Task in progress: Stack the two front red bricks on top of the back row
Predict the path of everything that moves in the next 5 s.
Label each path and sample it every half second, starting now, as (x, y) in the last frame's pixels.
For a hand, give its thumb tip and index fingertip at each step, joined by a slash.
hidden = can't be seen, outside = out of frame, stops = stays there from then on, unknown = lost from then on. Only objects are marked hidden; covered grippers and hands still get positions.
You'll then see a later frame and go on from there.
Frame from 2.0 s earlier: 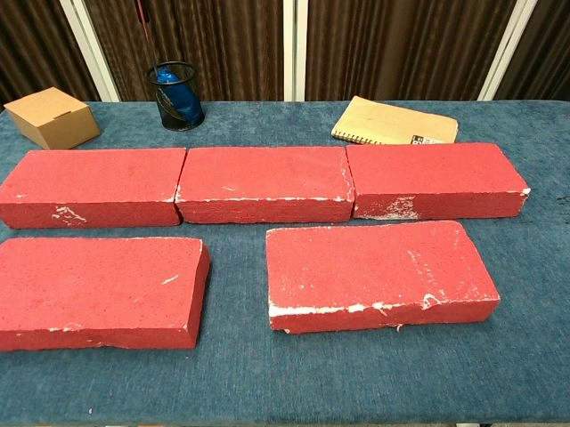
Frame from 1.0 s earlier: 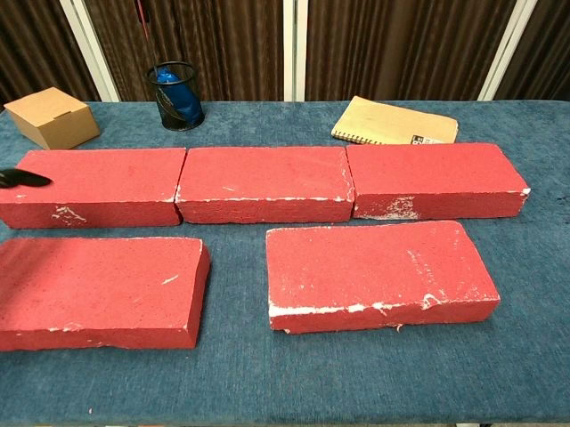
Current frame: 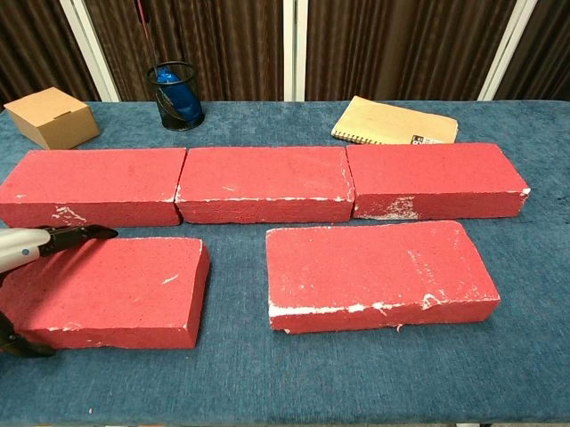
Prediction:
red foam brick: (95, 292) (94, 270) (91, 175) (124, 152) (146, 160) (154, 162) stops
left robot hand: (54, 352)/(118, 234) (55, 324)/(114, 209) (53, 224)/(103, 117) (113, 188)/(147, 108) (133, 194)/(170, 119) (139, 195)/(178, 119) (142, 193)/(180, 117) (141, 193)/(180, 117) (140, 193)/(179, 118) (140, 194)/(180, 118) (141, 187)/(180, 110)

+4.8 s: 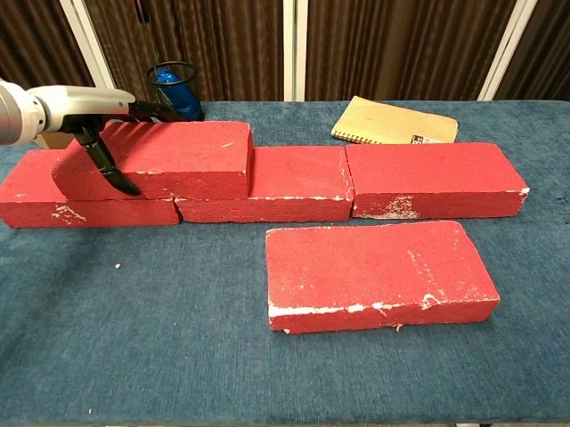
red foam brick with white chipped edge: (378, 277) (378, 277) (378, 277) (378, 277) (378, 277) (376, 275) (373, 273) (369, 272) (374, 243) (412, 132) (385, 141)
left robot hand: (140, 193)/(181, 117) (142, 179)/(178, 100) (127, 172)/(171, 83) outside outside outside outside outside outside outside outside
right robot hand: outside outside outside outside (522, 289)/(436, 178) (473, 302)/(394, 197) (416, 317)/(344, 218) (404, 318)/(338, 216) (411, 292)/(344, 183) (444, 172)/(380, 74) (415, 174)/(356, 88)

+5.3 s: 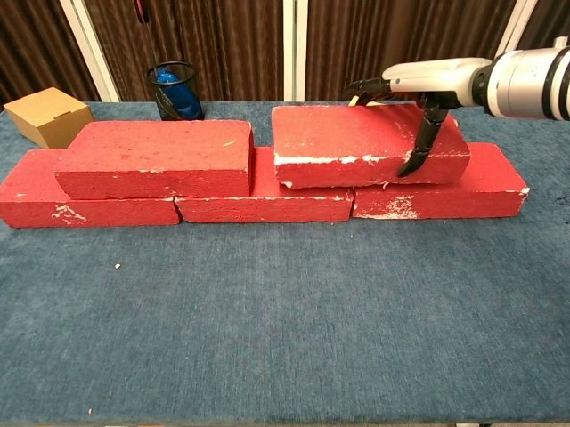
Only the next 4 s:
red foam brick with white chipped edge: (368, 146) (355, 150) (349, 152) (348, 156) (346, 157) stops
right robot hand: (398, 175)/(342, 96) (385, 178)/(329, 104) (378, 181)/(324, 108) (376, 183)/(322, 111) (373, 183)/(320, 112) (370, 184)/(318, 112) (370, 185)/(319, 113) (389, 181)/(334, 106) (441, 160)/(379, 72)

